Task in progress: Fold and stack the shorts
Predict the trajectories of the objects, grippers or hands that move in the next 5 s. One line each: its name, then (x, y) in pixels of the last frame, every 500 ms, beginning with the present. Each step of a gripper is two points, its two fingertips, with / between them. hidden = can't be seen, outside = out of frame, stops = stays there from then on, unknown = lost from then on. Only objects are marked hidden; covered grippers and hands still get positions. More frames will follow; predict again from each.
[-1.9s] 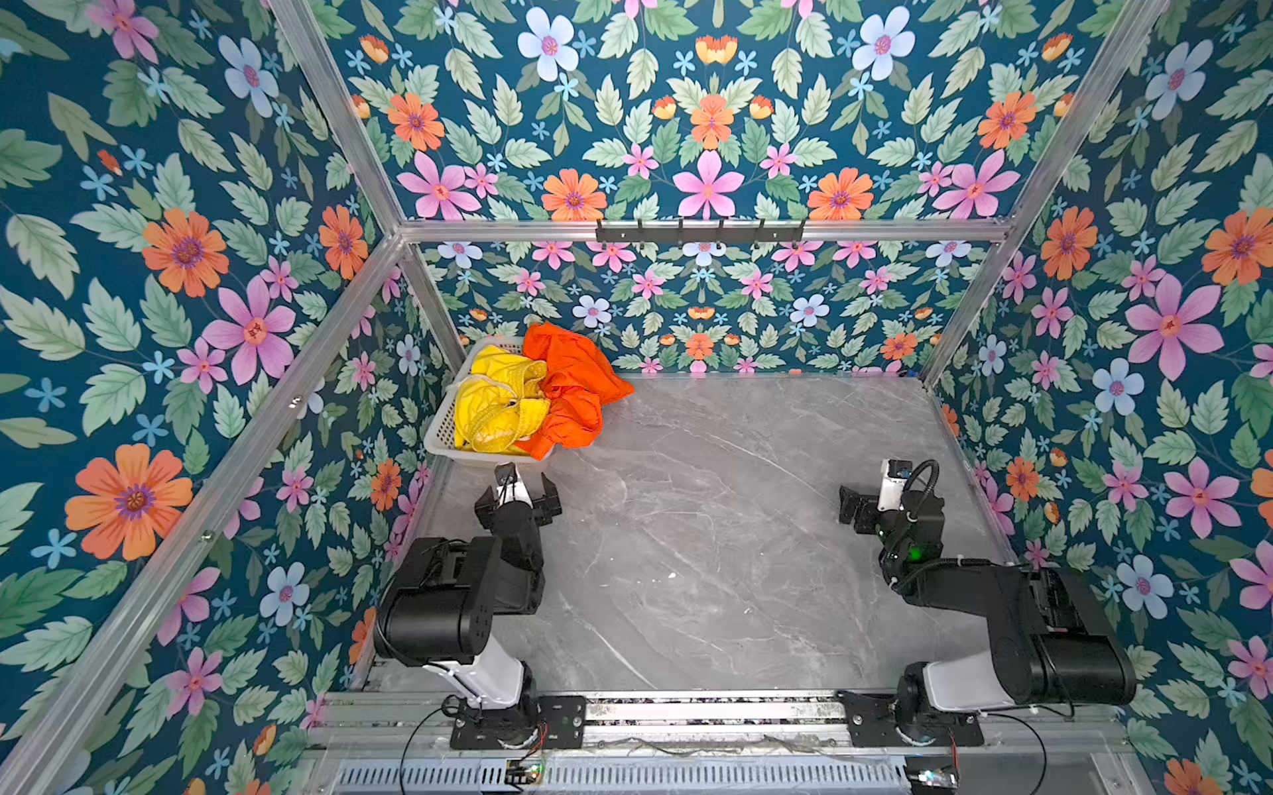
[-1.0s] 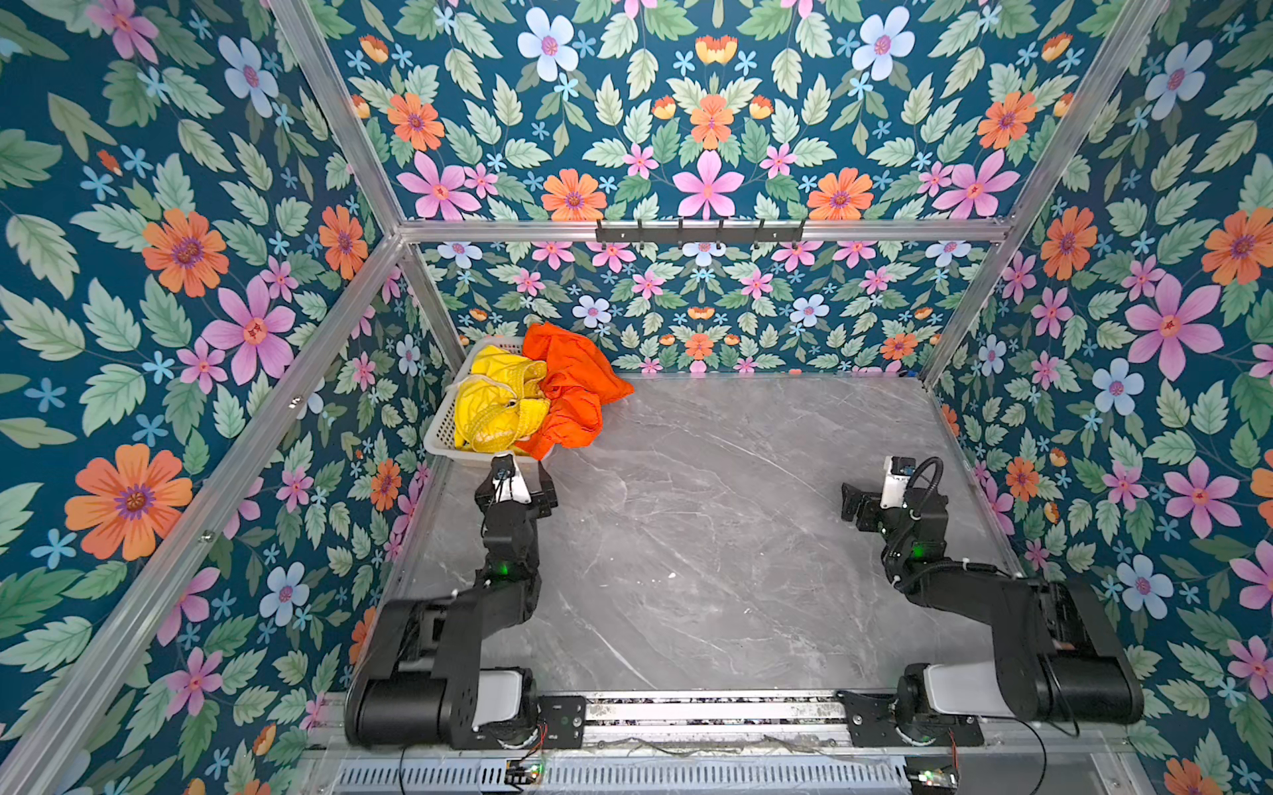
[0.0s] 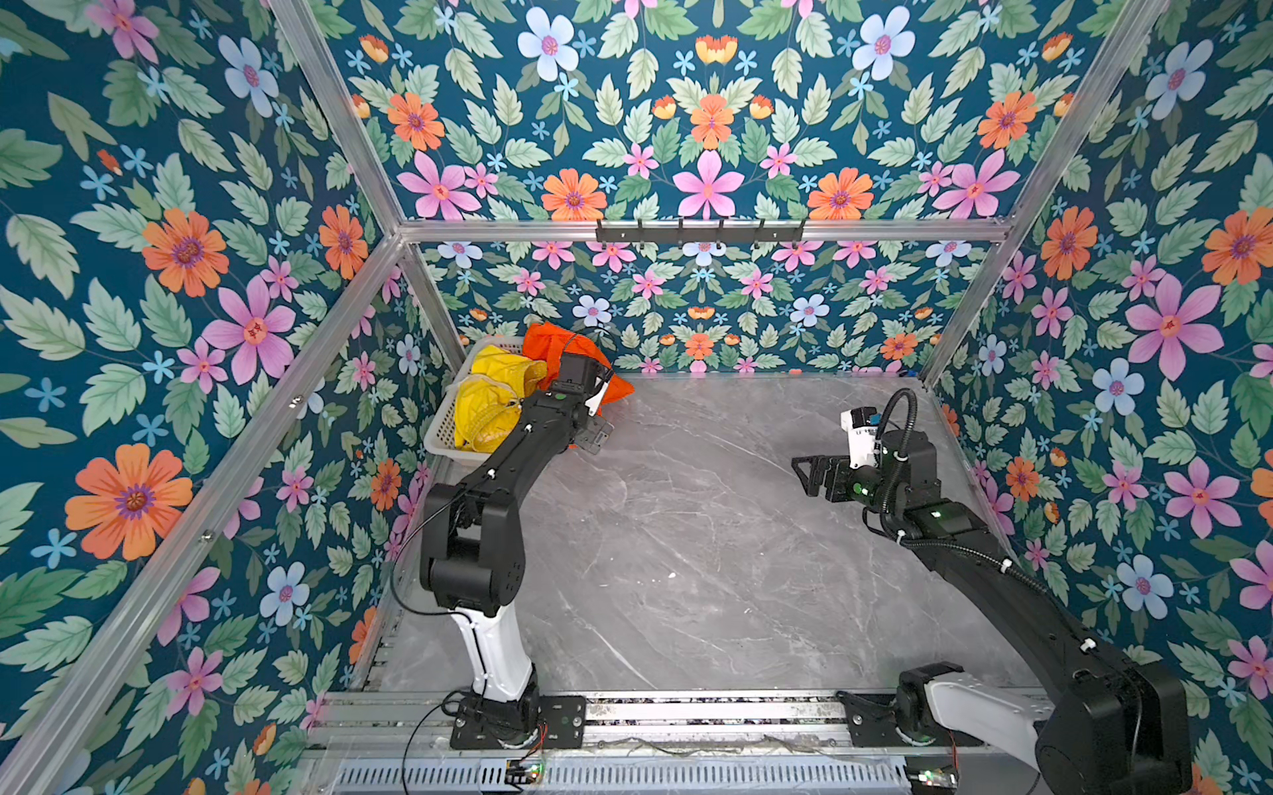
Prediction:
orange shorts: (571, 378) (572, 375) (583, 367) (636, 360) (693, 449) (710, 491) (710, 489) (710, 489) (717, 493) (732, 500) (738, 480)
yellow shorts: (499, 401) (499, 401) (512, 408) stops
robot's left gripper: (555, 412)/(594, 436) (573, 411)/(573, 411) (568, 316)/(569, 316) (594, 230)/(595, 230) (663, 348)/(681, 354) (612, 443)/(650, 444) (604, 493)/(640, 488) (606, 499)/(641, 492) (605, 492)/(640, 488) (606, 448)/(643, 459) (618, 451)/(651, 473)
robot's right gripper: (795, 461)/(835, 457) (795, 467)/(835, 464) (792, 455)/(831, 453) (778, 427)/(815, 423) (799, 429)/(842, 433) (751, 499)/(790, 497) (703, 561)/(729, 573) (691, 560)/(710, 572) (690, 533)/(692, 534) (723, 439)/(725, 439) (750, 372)/(752, 372)

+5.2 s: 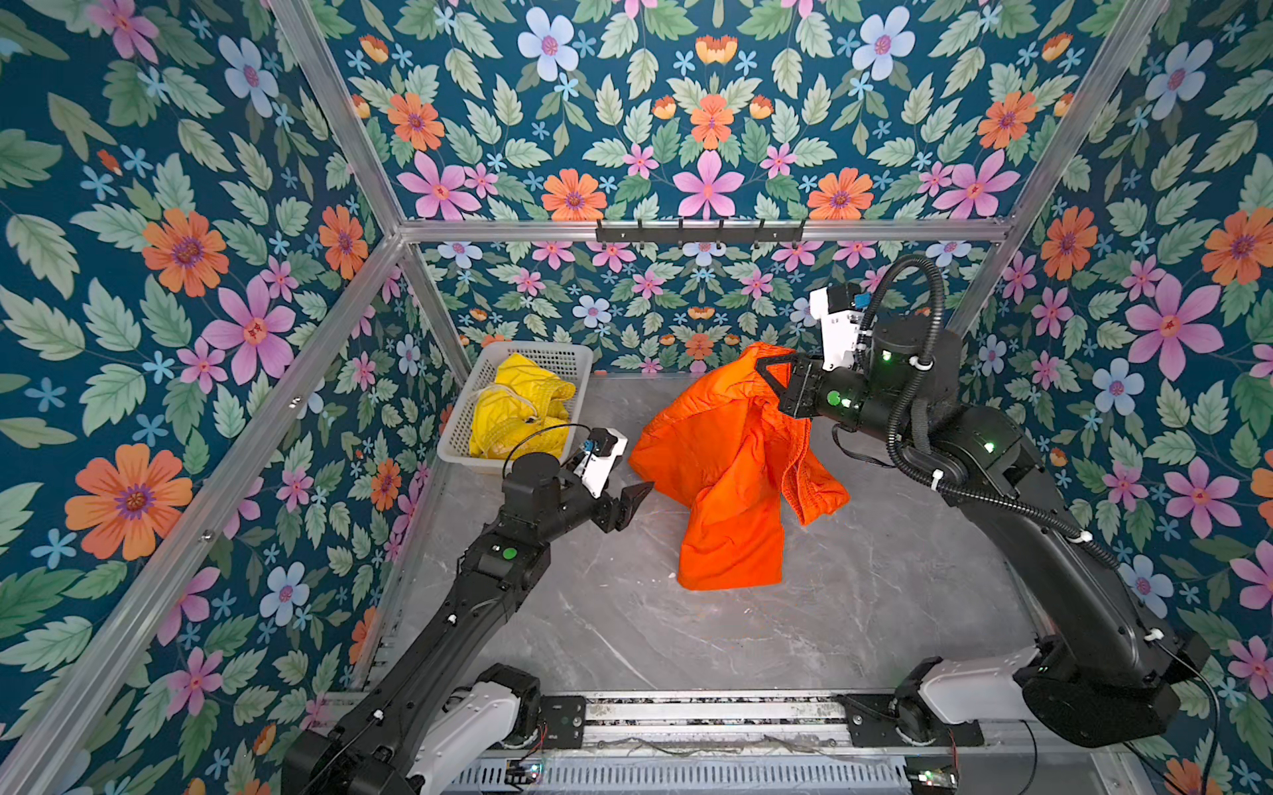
orange shorts: (736, 463) (749, 458) (747, 462) (754, 459) (765, 458) (772, 456) (764, 463) (727, 474) (704, 410) (702, 407) (726, 491)
robot's left gripper: (624, 460)/(652, 483) (644, 494)/(666, 521) (632, 479)/(659, 503) (641, 471)/(662, 489) (658, 466)/(673, 481) (656, 446)/(656, 446) (582, 420)/(583, 420) (529, 419)/(529, 419) (525, 295)/(525, 295) (567, 452)/(567, 452) (602, 549)/(602, 550)
robot's right gripper: (762, 361)/(763, 361) (769, 365)/(770, 365) (767, 365)/(769, 365) (781, 358)/(782, 357) (795, 359)/(797, 359) (841, 361)/(843, 361) (845, 377)/(846, 378) (842, 411)/(843, 412) (807, 269)/(808, 270) (815, 431)/(816, 432) (812, 535)/(813, 537)

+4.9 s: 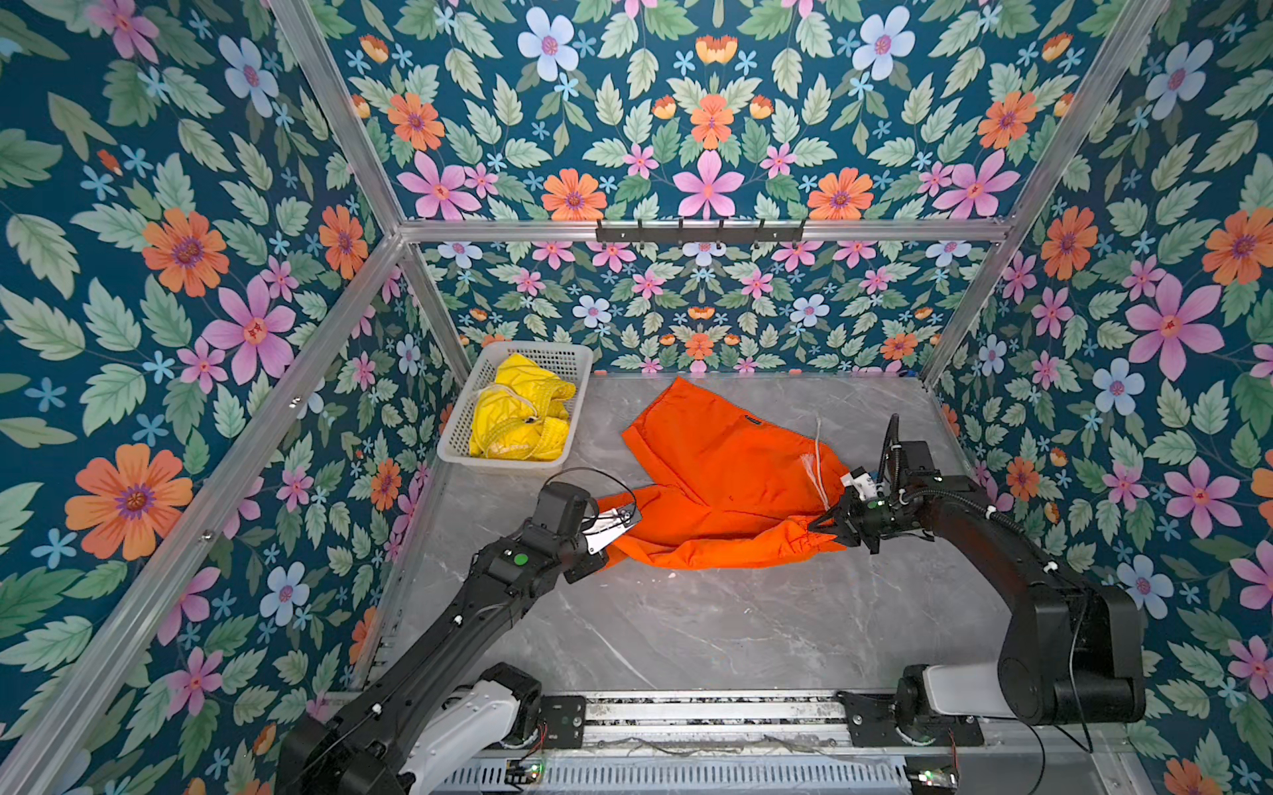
orange shorts: (724, 487) (736, 509) (730, 522) (734, 530) (744, 535) (744, 535) (744, 535) (744, 534) (744, 533) (741, 530) (735, 524)
robot's left gripper: (598, 536)/(598, 536) (618, 553)/(628, 588) (613, 517)/(637, 539) (615, 548)/(639, 550) (606, 539)/(627, 533) (608, 530)/(620, 524) (614, 533)/(625, 528) (617, 533)/(627, 529) (623, 530)/(627, 528) (626, 524)/(626, 524) (612, 488)/(612, 488)
robot's right gripper: (809, 527)/(810, 528) (830, 543)/(855, 560) (801, 530)/(825, 542) (798, 557)/(820, 571) (823, 514)/(846, 526) (765, 523)/(786, 528) (756, 531)/(776, 537) (757, 537)/(777, 543) stops

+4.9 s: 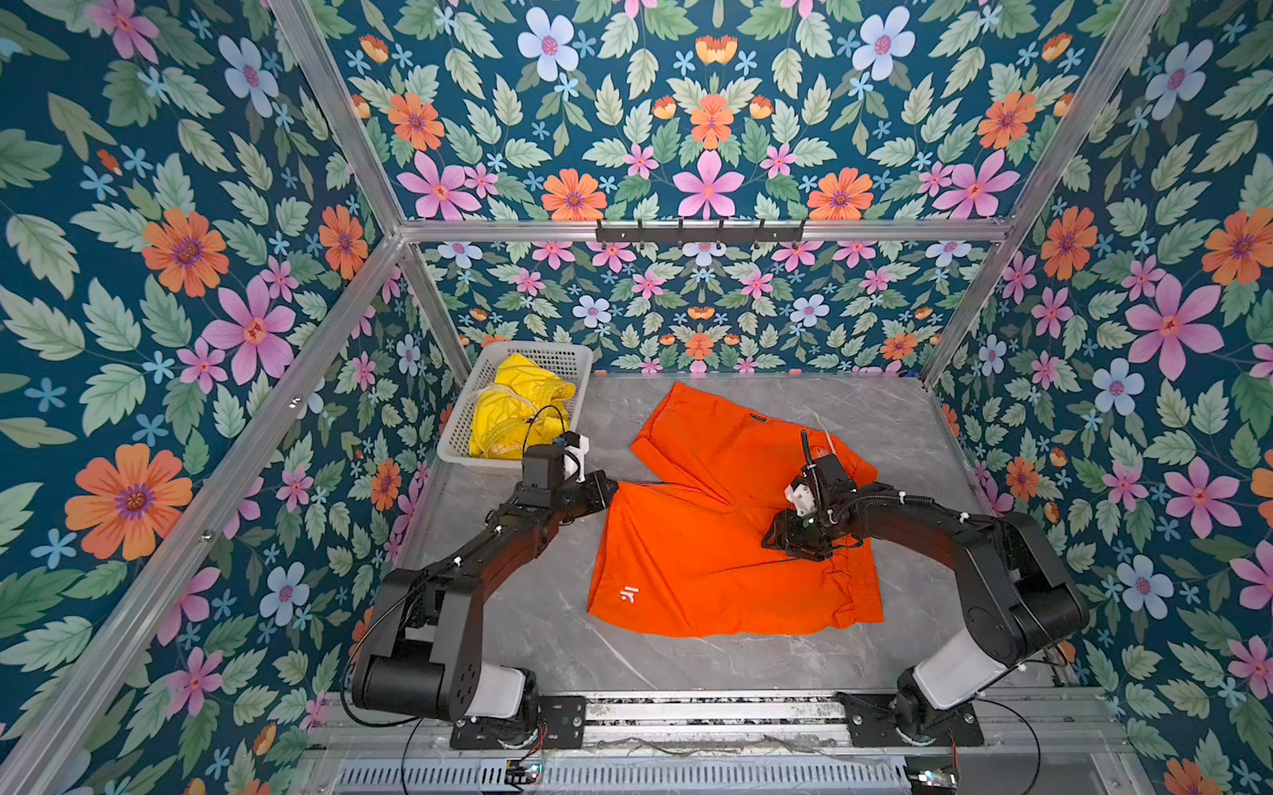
robot's left gripper: (616, 485)/(616, 485) (612, 496)/(616, 494) (600, 479)/(614, 475) (613, 488)/(624, 483) (614, 498)/(626, 493) (619, 498)/(629, 493) (626, 471)/(626, 471) (619, 464)/(619, 464) (605, 458)/(618, 454) (635, 511)/(646, 509) (614, 561)/(624, 558)
robot's right gripper: (763, 542)/(784, 548) (763, 540)/(784, 546) (761, 502)/(782, 507) (751, 517)/(772, 522) (749, 523)/(769, 528) (749, 526)/(769, 531) (749, 527)/(769, 532) (751, 528)/(772, 533) (756, 493)/(778, 498) (776, 526)/(798, 534) (778, 536)/(801, 543)

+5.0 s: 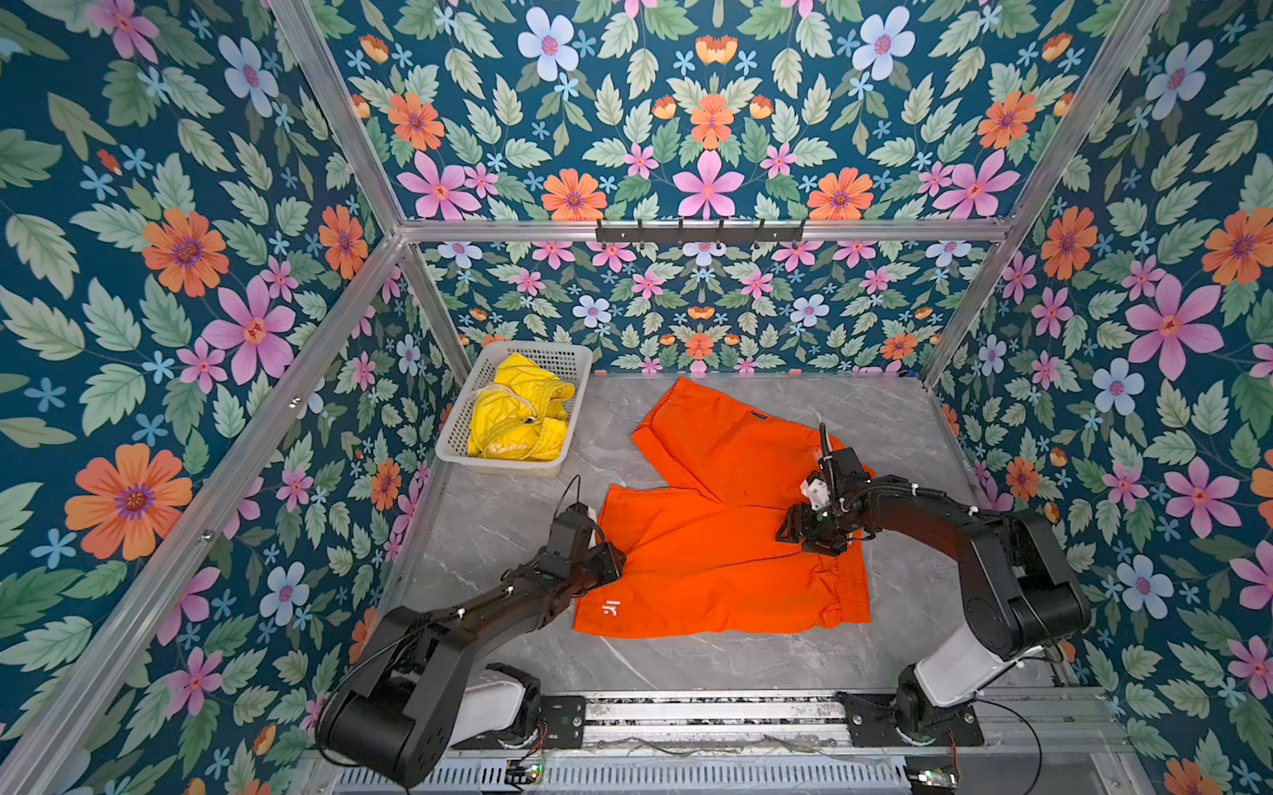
robot's left gripper: (613, 564)/(623, 560) (624, 488)/(640, 483) (676, 442)/(695, 443) (669, 458)/(689, 462) (623, 482)/(644, 485) (629, 441)/(650, 439) (624, 468)/(643, 466) (627, 466)/(648, 464) (629, 509)/(650, 506) (631, 508)/(651, 504) (596, 582)/(617, 565)
robot's right gripper: (779, 535)/(801, 542) (748, 511)/(771, 515) (740, 528)/(761, 535) (739, 528)/(760, 535) (743, 527)/(764, 534) (763, 497)/(786, 504) (799, 502)/(820, 514) (863, 559)/(883, 585) (847, 600)/(862, 629) (853, 588)/(854, 589) (845, 583)/(846, 584)

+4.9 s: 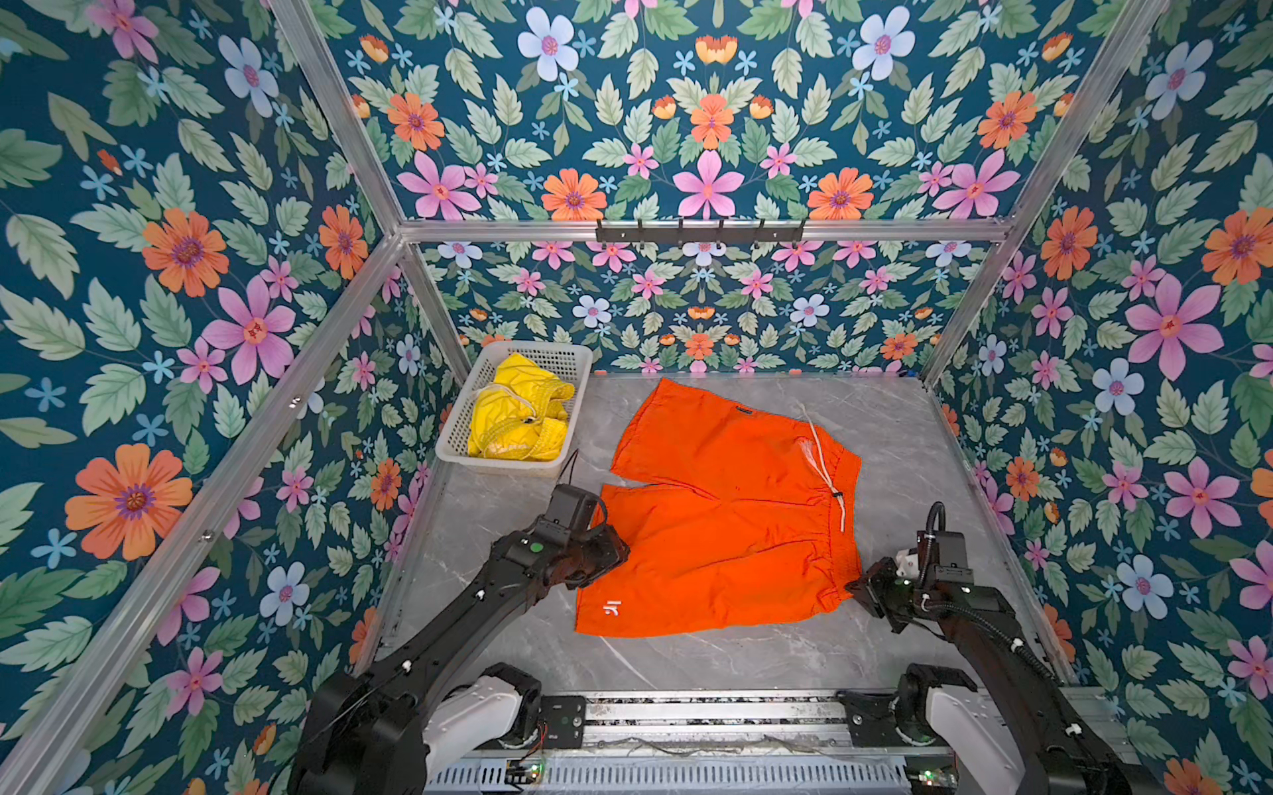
orange shorts: (720, 515) (720, 515) (720, 515) (724, 507) (731, 493) (735, 476) stops
robot's left gripper: (606, 566)/(627, 552) (569, 638)/(587, 616) (578, 644)/(591, 623) (580, 619)/(580, 619) (565, 555)/(565, 555) (567, 472)/(567, 472) (584, 407)/(585, 407) (590, 395)/(591, 395) (592, 410)/(592, 410) (613, 396)/(613, 396) (631, 374)/(631, 374)
robot's right gripper: (846, 584)/(846, 585) (847, 582)/(848, 583) (846, 580)/(847, 582) (847, 578)/(847, 579) (864, 560)/(865, 561) (877, 521)/(878, 522) (882, 486)/(884, 487) (882, 480)/(884, 481) (878, 506)/(880, 507) (880, 492)/(881, 493) (878, 476)/(879, 477)

